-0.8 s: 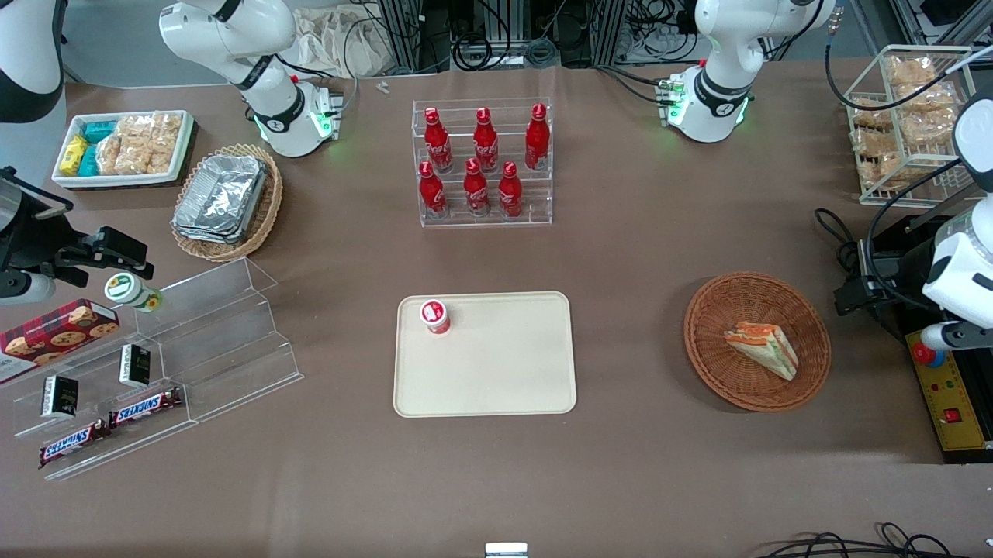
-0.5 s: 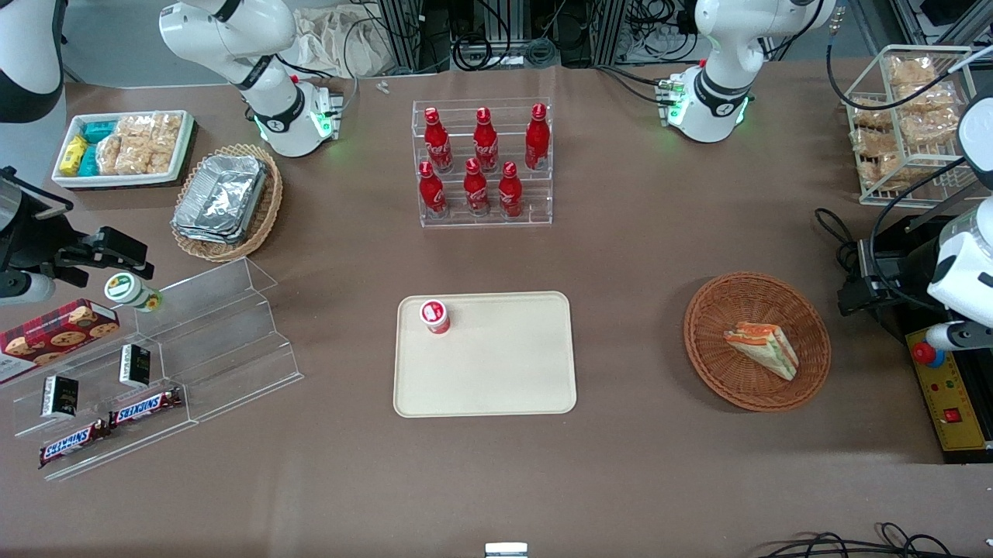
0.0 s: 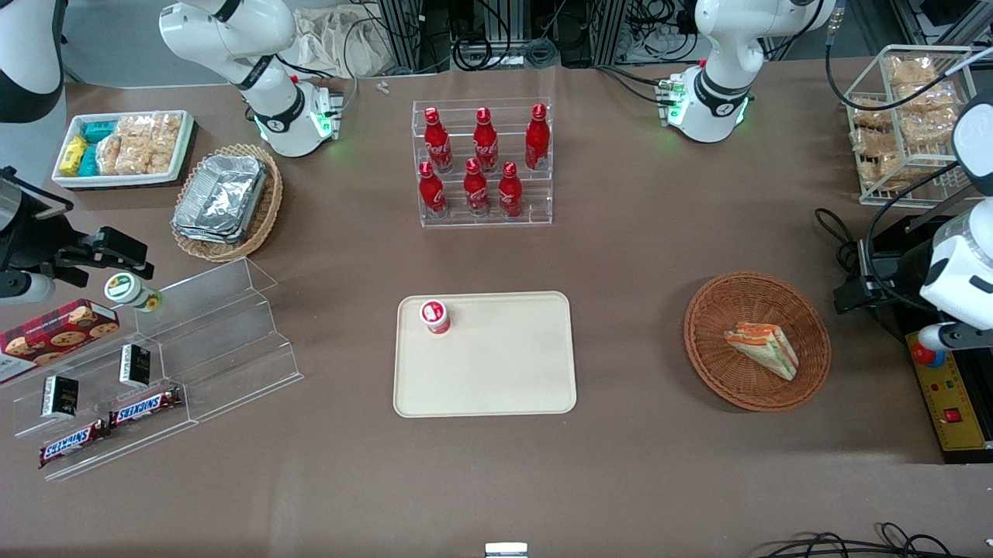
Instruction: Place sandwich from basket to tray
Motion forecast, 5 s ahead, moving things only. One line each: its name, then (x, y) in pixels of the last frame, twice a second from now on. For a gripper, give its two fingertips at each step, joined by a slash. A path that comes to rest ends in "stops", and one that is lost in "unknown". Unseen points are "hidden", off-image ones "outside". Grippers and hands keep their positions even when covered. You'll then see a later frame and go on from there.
wrapped triangular sandwich: (763, 347) (763, 347) (763, 347) (763, 347) (764, 347) (767, 342) (785, 321) (785, 295) (707, 290) (612, 291) (560, 320)
gripper: (837, 311)/(896, 304) (808, 313)/(862, 306) (791, 322)/(833, 299) (769, 356)/(797, 324) (760, 365)/(782, 332) (761, 357)/(776, 333) (790, 326)/(795, 318) (805, 297)/(811, 290) (715, 280)/(723, 275) (610, 282)/(618, 280) (550, 307)/(558, 306)

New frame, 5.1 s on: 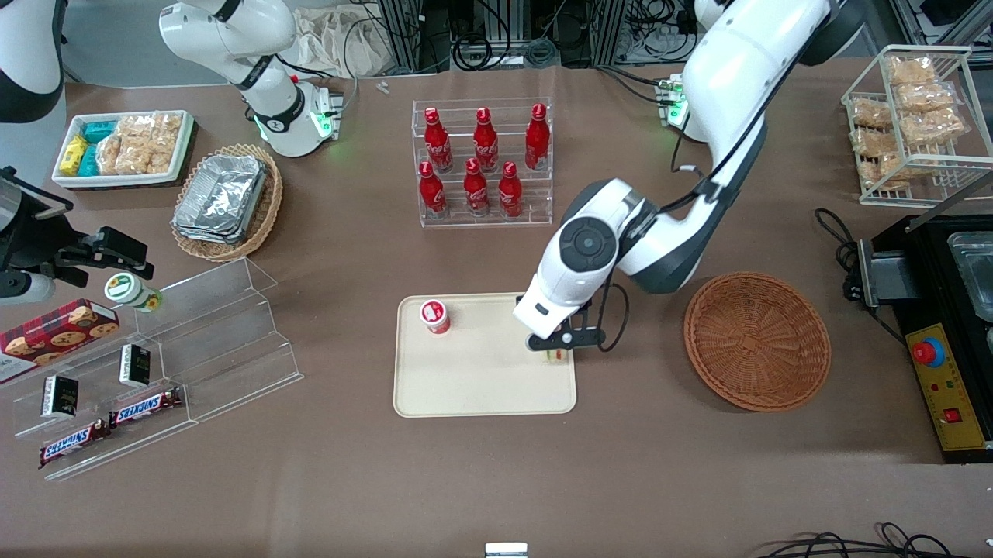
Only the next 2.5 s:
gripper: (542, 316)/(550, 315) (539, 328)/(546, 328) (530, 330)/(562, 329) (598, 297)/(648, 297) (734, 262)/(795, 267) (821, 248)/(885, 243)

